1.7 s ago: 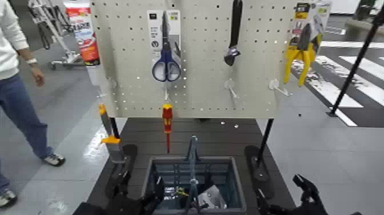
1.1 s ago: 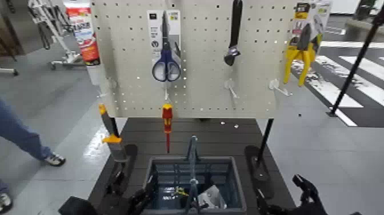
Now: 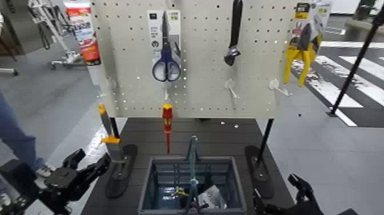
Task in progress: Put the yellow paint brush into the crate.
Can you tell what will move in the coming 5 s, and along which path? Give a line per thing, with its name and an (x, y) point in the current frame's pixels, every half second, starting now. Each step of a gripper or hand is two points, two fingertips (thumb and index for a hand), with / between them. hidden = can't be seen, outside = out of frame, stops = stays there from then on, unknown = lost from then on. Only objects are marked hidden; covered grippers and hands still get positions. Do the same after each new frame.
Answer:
yellow and gray paint brush: (112, 136) (112, 136) (112, 136) (112, 136) (113, 136) (113, 136) (113, 135) (113, 134) (113, 133) (112, 127) (111, 120)
robot's left gripper: (84, 154)/(108, 158) (81, 148)/(101, 152) (84, 136)/(102, 142) (92, 131)/(108, 138) (98, 125)/(114, 132) (107, 124)/(121, 131) (118, 124)/(122, 126) (121, 124)/(121, 125) (120, 124)/(121, 124) (121, 118)/(121, 118) (114, 109)/(114, 110)
robot's right gripper: (256, 195)/(292, 180) (254, 195)/(289, 179) (252, 195)/(287, 179) (250, 194)/(284, 178) (247, 194)/(281, 178) (245, 193)/(279, 177) (246, 193)/(279, 177) (246, 193)/(280, 177) (246, 193)/(280, 177) stops

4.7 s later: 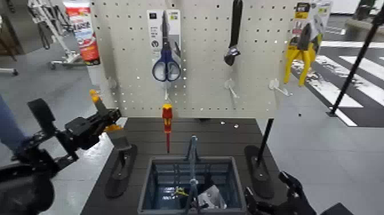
yellow and gray paint brush: (111, 123) (110, 118) (127, 120) (145, 128) (156, 140) (165, 154) (173, 166) (174, 177) stops
robot's left gripper: (118, 113)/(118, 114) (118, 107)/(118, 107) (137, 106)/(137, 107) (154, 115)/(154, 115) (170, 133)/(170, 133) (177, 144)/(177, 144) (179, 154)/(180, 154) (176, 159)/(183, 163) (167, 160)/(179, 168) (165, 159)/(182, 171) (148, 165)/(175, 179)

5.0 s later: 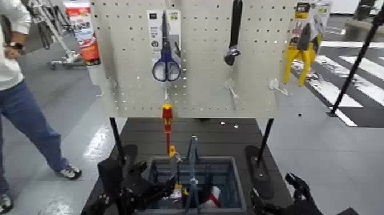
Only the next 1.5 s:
human hand: (4, 51)/(7, 57) (24, 53)/(26, 59) (28, 55)/(31, 60) (24, 56)/(27, 62)
robot's left gripper: (148, 165)/(175, 179) (125, 181)/(160, 192) (114, 187)/(153, 197) (114, 189)/(153, 199)
robot's right gripper: (254, 194)/(288, 178) (259, 196)/(295, 181) (262, 198)/(298, 182) (262, 198)/(298, 182)

